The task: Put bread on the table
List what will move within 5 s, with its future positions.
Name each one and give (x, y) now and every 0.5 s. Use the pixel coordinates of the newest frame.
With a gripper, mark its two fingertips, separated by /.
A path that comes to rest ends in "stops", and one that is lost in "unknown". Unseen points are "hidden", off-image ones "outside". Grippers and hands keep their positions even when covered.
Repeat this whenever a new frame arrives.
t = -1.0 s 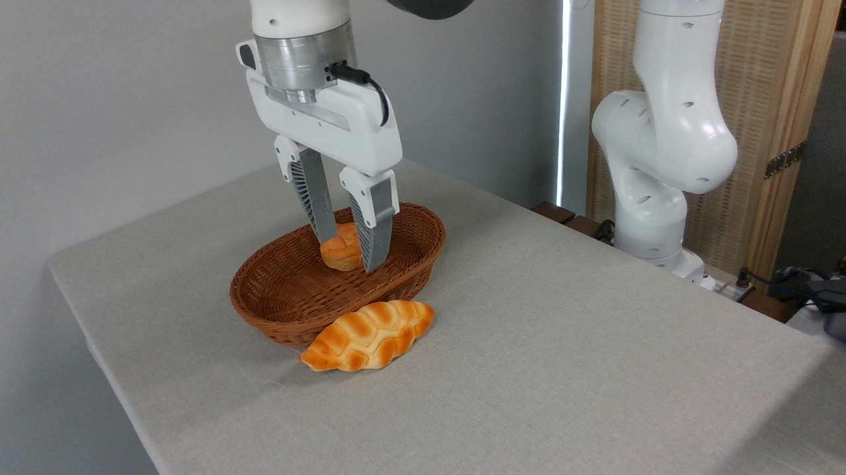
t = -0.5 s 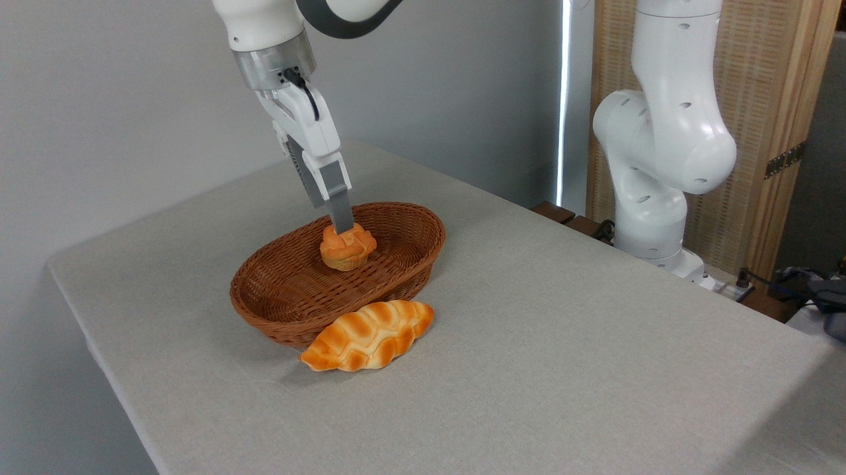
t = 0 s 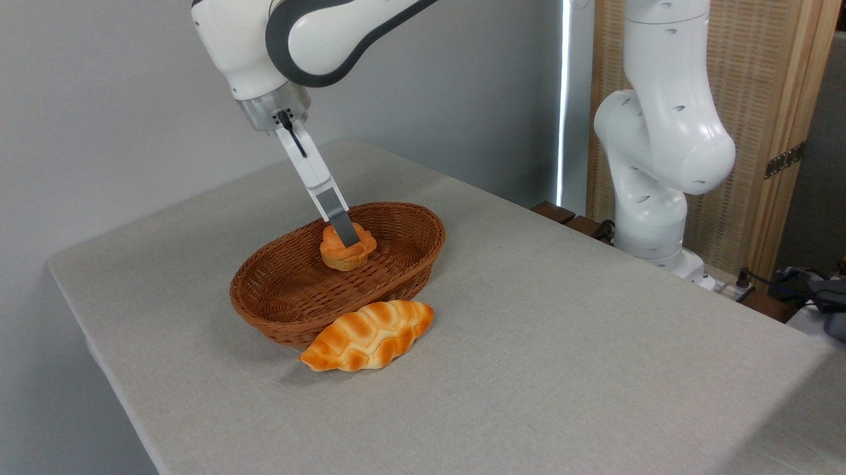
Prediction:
small round orange bread bun: (348, 247) (348, 247) (346, 251) (345, 256) (343, 257) (341, 256) (339, 256) (371, 273) (402, 291) (424, 325) (444, 364)
robot gripper: (352, 247)/(330, 222) (351, 254)/(330, 228) (348, 262)/(331, 237) (347, 263)/(333, 242) (344, 262)/(335, 246) (341, 256)/(335, 249) (342, 255)/(335, 248) (379, 270)/(362, 261) (416, 286)/(389, 274) (404, 276)/(367, 258) (381, 260)/(332, 235)

